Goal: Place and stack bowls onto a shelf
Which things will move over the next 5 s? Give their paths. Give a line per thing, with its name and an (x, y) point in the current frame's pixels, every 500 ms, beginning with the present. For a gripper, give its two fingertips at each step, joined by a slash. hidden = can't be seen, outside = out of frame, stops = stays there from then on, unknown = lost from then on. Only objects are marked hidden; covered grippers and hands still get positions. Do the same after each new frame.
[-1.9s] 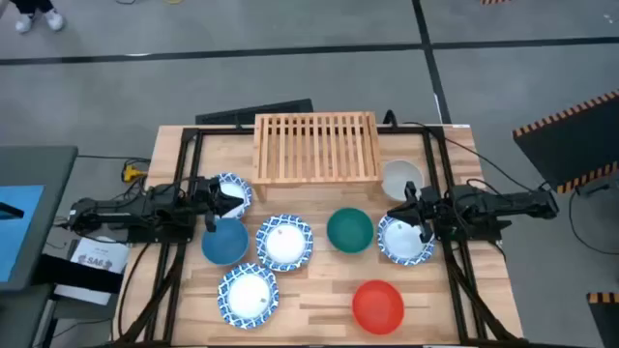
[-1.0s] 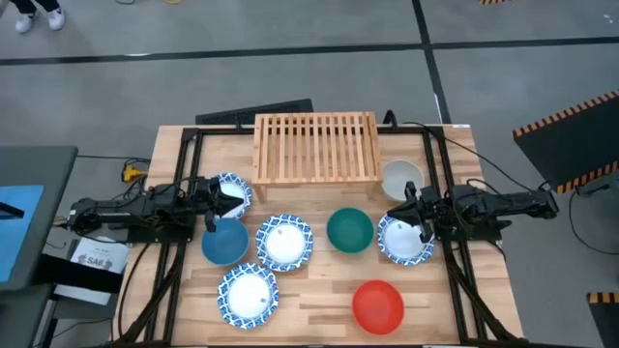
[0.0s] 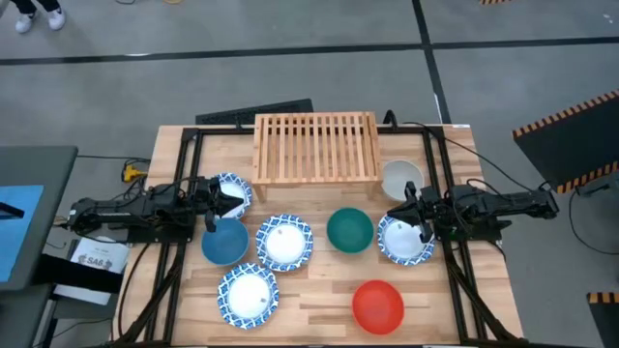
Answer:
green bowl: (350, 230) (350, 230) (350, 230) (350, 230) (350, 230) (350, 230) (348, 233) (346, 236) (338, 202) (354, 130) (350, 144)
robot's right gripper: (387, 215)/(387, 213) (387, 215)/(387, 213) (387, 215)/(387, 213) (434, 164)/(432, 163) (382, 205)/(382, 200) (367, 230)/(373, 227) (365, 227)/(372, 226) (363, 229)/(364, 229) (354, 193)/(354, 193) (375, 126)/(375, 126) (370, 137)/(371, 137)

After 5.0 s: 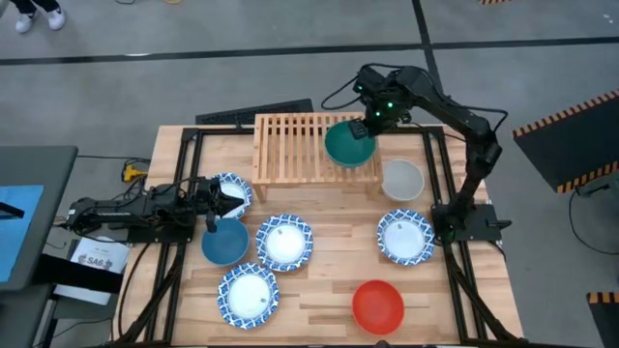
blue-patterned paper bowl: (405, 237) (405, 237) (405, 237) (405, 237) (405, 237) (405, 237) (405, 237) (405, 237) (408, 235) (370, 255) (297, 220)
robot's right gripper: (370, 137)/(371, 137) (368, 140)/(370, 139) (365, 139)/(373, 136) (373, 128)/(384, 121) (398, 185)/(406, 178) (390, 241)/(400, 230) (387, 257)/(396, 246) (387, 258)/(397, 248) (393, 260)/(398, 255) (386, 270)/(386, 270) (316, 251)/(316, 250)

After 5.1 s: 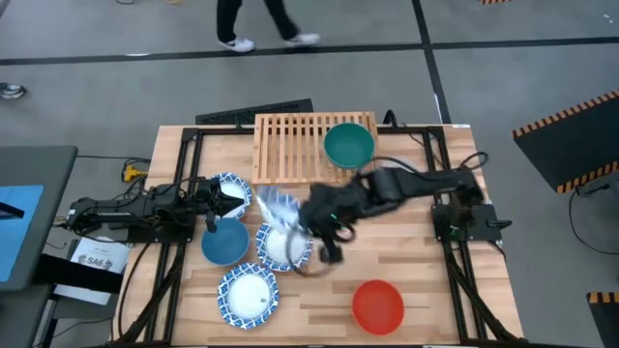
blue-patterned paper bowl: (280, 210) (276, 149) (279, 148) stops
robot's left gripper: (245, 202)/(245, 202) (245, 202)/(245, 202) (245, 202)/(245, 202) (245, 202)/(245, 202) (245, 202)/(245, 202) (245, 202)/(245, 202) (245, 202)/(245, 202) (245, 198)/(245, 198) (224, 190)/(221, 191) (225, 243)/(222, 249) (217, 253)/(215, 263)
robot's right gripper: (304, 235)/(304, 234) (288, 175)/(288, 175) (293, 167)/(293, 167) (294, 176)/(296, 165) (298, 178)/(299, 162) (328, 202)/(329, 186) (368, 219)/(372, 206) (367, 215)/(371, 203) (354, 202)/(359, 192) stops

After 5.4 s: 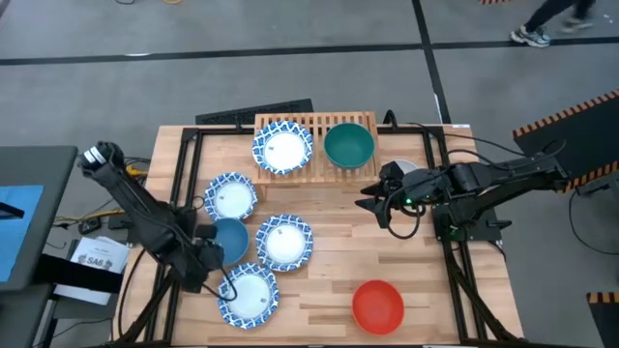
blue bowl: (225, 242) (222, 238) (228, 234) (274, 225) (317, 201) (338, 148) (344, 133) (348, 138) (349, 144) stops
robot's left gripper: (219, 259)/(216, 269) (219, 261)/(219, 263) (221, 264)/(221, 264) (268, 253)/(268, 253) (312, 223)/(312, 223) (333, 167)/(333, 167) (338, 157)/(338, 157) (343, 157)/(342, 159) (342, 148)/(339, 160) (321, 132)/(321, 146) (270, 137)/(271, 152)
robot's right gripper: (356, 203)/(361, 192) (356, 203)/(361, 192) (348, 199)/(351, 191) (336, 237)/(337, 228) (357, 231)/(355, 220) (377, 188)/(375, 176) (373, 186)/(372, 173) (372, 182)/(372, 170) (372, 181)/(372, 169) (370, 163)/(374, 153) (359, 143)/(368, 136)

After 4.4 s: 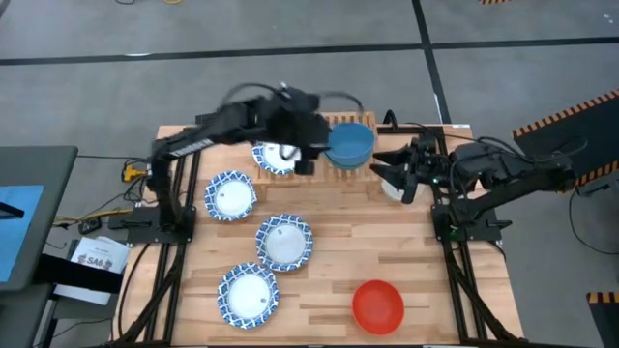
robot's left gripper: (331, 131)/(330, 145) (282, 136)/(282, 151) (247, 141)/(246, 155) (250, 144)/(250, 157) (243, 151)/(243, 164) (242, 191)/(241, 202) (230, 210)/(230, 222) (236, 211)/(236, 222) (236, 210)/(237, 220) (234, 216)/(234, 220) (216, 217)/(216, 217)
robot's right gripper: (371, 167)/(374, 156) (359, 146)/(368, 138) (364, 140)/(365, 140) (360, 146)/(360, 146) (364, 152)/(365, 152) (362, 164)/(364, 161) (361, 167)/(365, 159) stops

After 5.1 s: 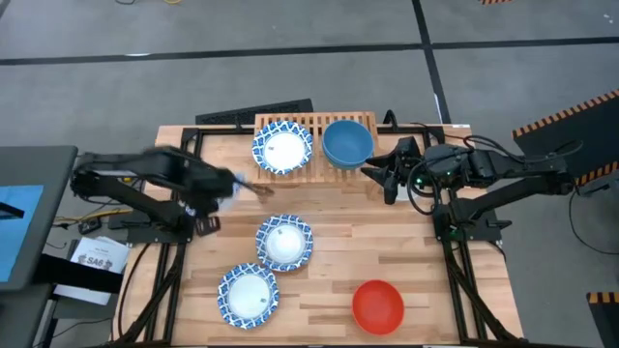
blue-patterned paper bowl: (217, 189) (276, 139) (283, 133) (286, 142) stops
robot's left gripper: (217, 209)/(217, 209) (260, 165)/(260, 165) (273, 156)/(273, 156) (278, 161)/(278, 161) (281, 159)/(281, 163) (284, 159)/(284, 171) (252, 155)/(253, 167) (240, 162)/(240, 173) (245, 166)/(245, 177) stops
robot's right gripper: (362, 169)/(366, 161) (362, 169)/(366, 161) (362, 170)/(366, 161) (361, 170)/(366, 162) (361, 170)/(366, 162) (361, 170)/(366, 162) (361, 180)/(364, 172) (379, 234)/(382, 228) (393, 295)/(400, 287) (391, 295)/(398, 287) (389, 298)/(389, 298)

